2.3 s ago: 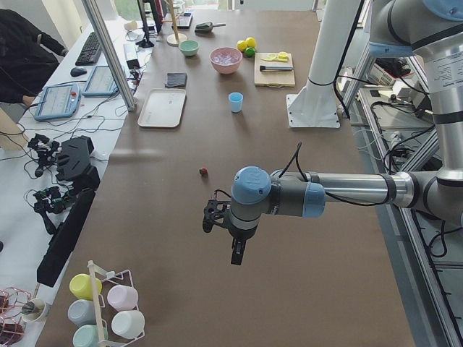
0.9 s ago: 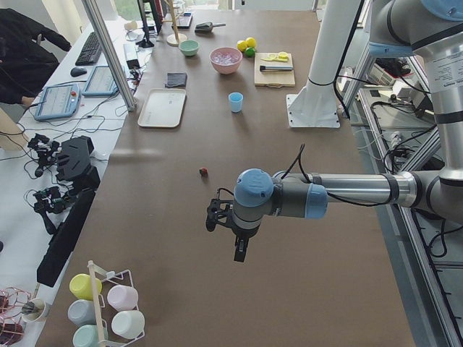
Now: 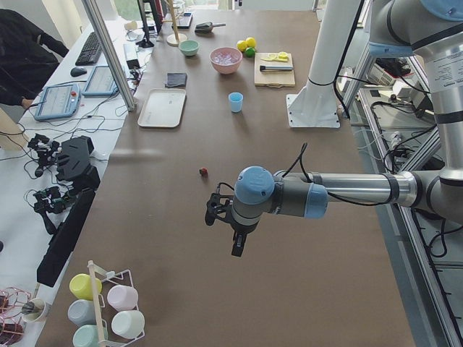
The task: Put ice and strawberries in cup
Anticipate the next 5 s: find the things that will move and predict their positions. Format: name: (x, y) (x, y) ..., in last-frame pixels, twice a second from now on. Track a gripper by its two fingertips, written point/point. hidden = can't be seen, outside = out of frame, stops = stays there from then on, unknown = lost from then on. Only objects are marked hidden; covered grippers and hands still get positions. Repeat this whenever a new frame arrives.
robot's right gripper: (241, 8)/(237, 4) (234, 18)/(229, 14) (230, 36)/(224, 32) (233, 50)/(227, 46) (236, 58)/(230, 54) (237, 61)/(232, 56) stops

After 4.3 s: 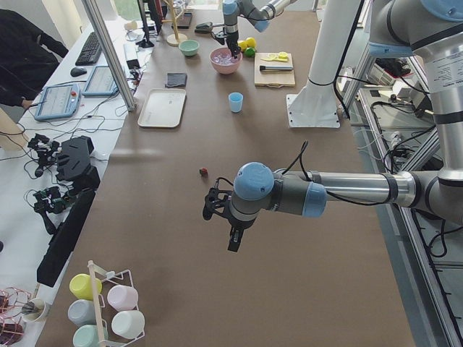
clear ice cube: (234, 58) (234, 59) (233, 61) (237, 74) (239, 87) (239, 96) hidden hidden hidden hidden hidden
robot's right gripper: (236, 61)/(234, 59) (236, 60)/(233, 58) (233, 66)/(231, 64) (235, 78)/(234, 76) (240, 92)/(239, 90) (239, 101)/(238, 99) (238, 101)/(236, 95) (232, 83)/(228, 76) (228, 66)/(223, 59) (226, 58)/(220, 50) (227, 56)/(222, 51)

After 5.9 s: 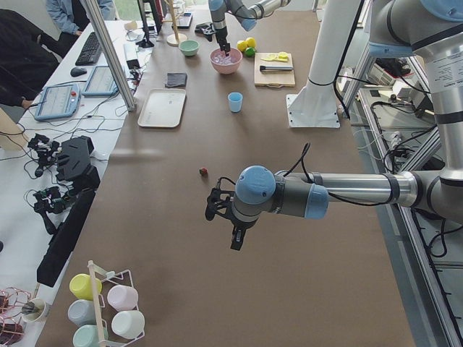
clear ice cube: (228, 56) (228, 56) (228, 56) (228, 56) (228, 56) (226, 54) (232, 71) (237, 88) (237, 95) hidden hidden
robot's right gripper: (228, 58)/(224, 53) (230, 60)/(225, 55) (231, 62)/(227, 57) (231, 62)/(227, 58) (228, 59)/(226, 57) (227, 58)/(225, 56) (233, 73)/(232, 71) (236, 92)/(235, 90) (238, 98)/(237, 96) (235, 96)/(234, 90) (226, 75)/(226, 71)

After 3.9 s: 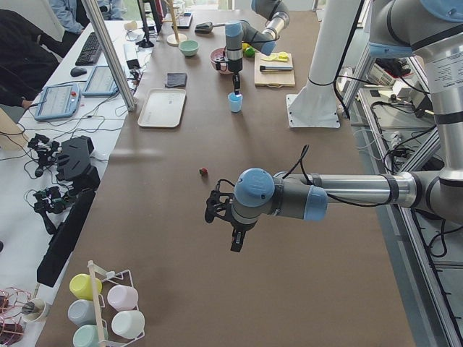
robot's right gripper: (237, 97)/(237, 95) (237, 97)/(236, 92) (228, 79)/(227, 75) (223, 63)/(224, 59) (224, 58)/(225, 54) (224, 60)/(224, 56) (228, 65)/(228, 61) stops

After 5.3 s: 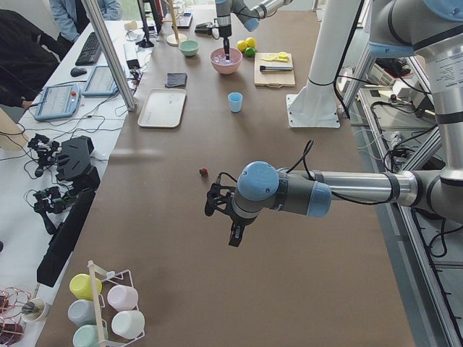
clear ice cube: (228, 60) (232, 73) (237, 85) hidden hidden hidden hidden hidden hidden hidden hidden
robot's left gripper: (233, 239)/(239, 213) (233, 240)/(239, 214) (233, 241)/(239, 215) (233, 242)/(239, 216) (233, 242)/(239, 216) (222, 222)/(226, 197) (206, 186)/(205, 165) (206, 166)/(203, 149) (208, 171)/(205, 155) (204, 175)/(202, 160) (203, 176)/(200, 162)
robot's right gripper: (229, 62)/(229, 61) (232, 71)/(233, 70) (238, 89)/(238, 88) (238, 95)/(238, 93) (236, 96)/(236, 92) (230, 78)/(231, 72) (223, 55)/(223, 50) (224, 38)/(221, 32) (225, 30)/(222, 24) stops

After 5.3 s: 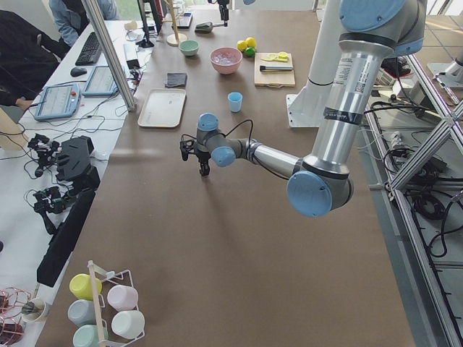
robot's left gripper: (204, 176)/(201, 163) (205, 176)/(203, 166) (206, 165)/(204, 160) (216, 133)/(214, 128) (232, 106)/(230, 102) (241, 100)/(238, 95) (242, 102)/(236, 93) (230, 110)/(225, 97) (199, 144)/(201, 129) (190, 208)/(198, 186) (217, 253)/(223, 226)
robot's right gripper: (227, 29)/(224, 23) (227, 29)/(224, 23) (227, 29)/(224, 23) (228, 29)/(224, 23) (229, 29)/(225, 23) (229, 29)/(226, 23) (230, 28)/(226, 23) (229, 27)/(226, 22) (227, 23)/(224, 17) (226, 16)/(223, 10) (228, 11)/(225, 5)

